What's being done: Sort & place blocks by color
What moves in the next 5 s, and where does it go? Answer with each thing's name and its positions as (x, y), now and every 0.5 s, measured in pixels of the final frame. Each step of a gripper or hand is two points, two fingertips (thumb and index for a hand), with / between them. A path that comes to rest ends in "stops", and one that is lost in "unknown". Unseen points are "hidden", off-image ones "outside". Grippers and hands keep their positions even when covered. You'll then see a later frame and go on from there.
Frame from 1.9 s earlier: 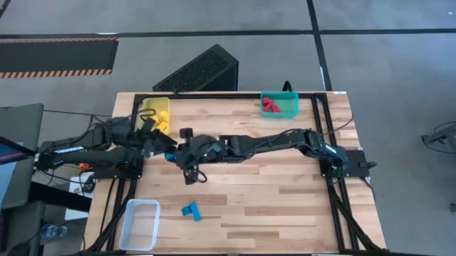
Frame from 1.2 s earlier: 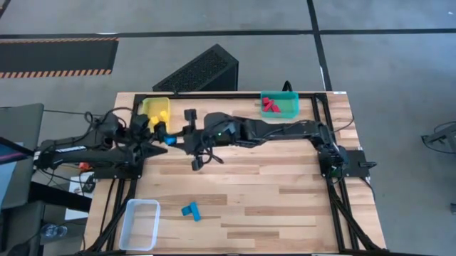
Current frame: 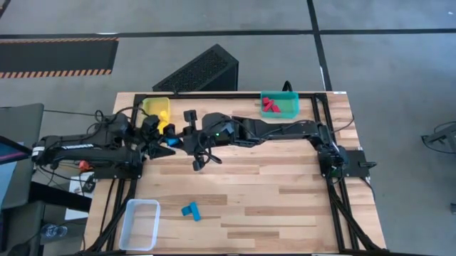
blue cylinder block: (172, 141) (172, 144) (173, 141) (174, 140) (175, 142) (171, 150) (162, 168) (152, 186) (141, 203) (137, 212) (138, 216)
robot's left gripper: (183, 144)/(174, 152) (181, 141)/(173, 148) (181, 142)/(177, 146) (182, 140)/(179, 143) (181, 140)/(178, 143) (180, 148)/(180, 151) (176, 162)/(176, 165) (161, 187)/(160, 191) (140, 207)/(137, 212) (139, 211)/(136, 218) (149, 204)/(146, 215)
robot's right gripper: (171, 147)/(170, 141) (171, 148)/(169, 142) (171, 147)/(170, 140) (175, 145)/(174, 137) (183, 151)/(183, 138) (185, 147)/(188, 135) (190, 141)/(194, 131) (191, 137)/(196, 127) (193, 137)/(197, 128) (197, 141)/(201, 131) (209, 188)/(208, 178)

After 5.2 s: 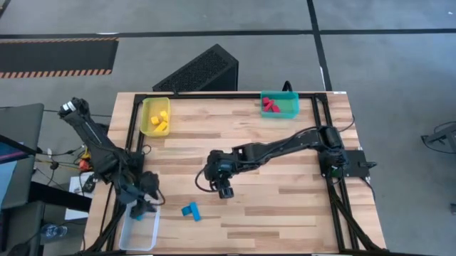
blue cube block: (187, 210) (187, 210) (187, 210) (187, 210) (187, 210) hidden hidden hidden (138, 230) stops
robot's left gripper: (157, 200)/(156, 212) (177, 197)/(180, 209) (183, 206)/(186, 218) (185, 205)/(188, 215) (188, 207)/(189, 213) (168, 209)/(170, 215) (135, 220)/(138, 225) (135, 216)/(141, 224) (165, 208)/(167, 218) (199, 193)/(193, 200) (200, 204)/(192, 208)
robot's right gripper: (210, 187)/(208, 178) (214, 193)/(211, 185) (215, 188)/(212, 182) (215, 198)/(214, 193) (216, 203)/(216, 199) (215, 201)/(215, 197) (213, 198)/(213, 194) (214, 201)/(213, 197) (229, 191)/(228, 186) (253, 178)/(252, 174) (260, 187)/(260, 183)

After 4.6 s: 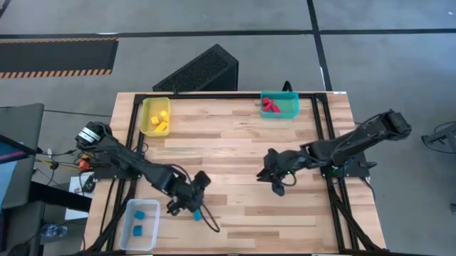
long blue block: (195, 211) hidden hidden hidden hidden (145, 213) (146, 218) stops
robot's left gripper: (202, 195)/(195, 202) (198, 206)/(190, 210) (199, 209)/(190, 213) (198, 205)/(196, 207) (178, 187)/(176, 190) (138, 210)/(137, 215) (143, 209)/(140, 219) (154, 203)/(153, 213) (182, 183)/(182, 190) (215, 131)/(215, 131) (204, 113)/(204, 114)
robot's right gripper: (256, 181)/(256, 176) (259, 188)/(260, 184) (257, 188)/(258, 183) (256, 185)/(257, 181) (247, 163)/(248, 160) (246, 146)/(248, 143) (244, 143)/(247, 139) (243, 149)/(245, 144) (256, 153)/(256, 152) (256, 148)/(256, 147) (276, 143)/(276, 142)

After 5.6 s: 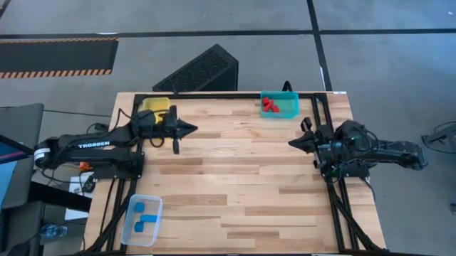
human hand: outside outside outside outside outside outside outside (2, 154)/(19, 154) (2, 147)/(9, 143) (1, 177)/(3, 175) (2, 174)/(6, 172)
robot's left gripper: (198, 127)/(198, 127) (189, 135)/(189, 135) (190, 139)/(190, 139) (179, 142)/(179, 142) (178, 147)/(178, 147) stops
robot's right gripper: (288, 144)/(288, 144) (296, 148)/(296, 148) (294, 150)/(294, 150) (294, 154)/(294, 153) (289, 160)/(289, 160) stops

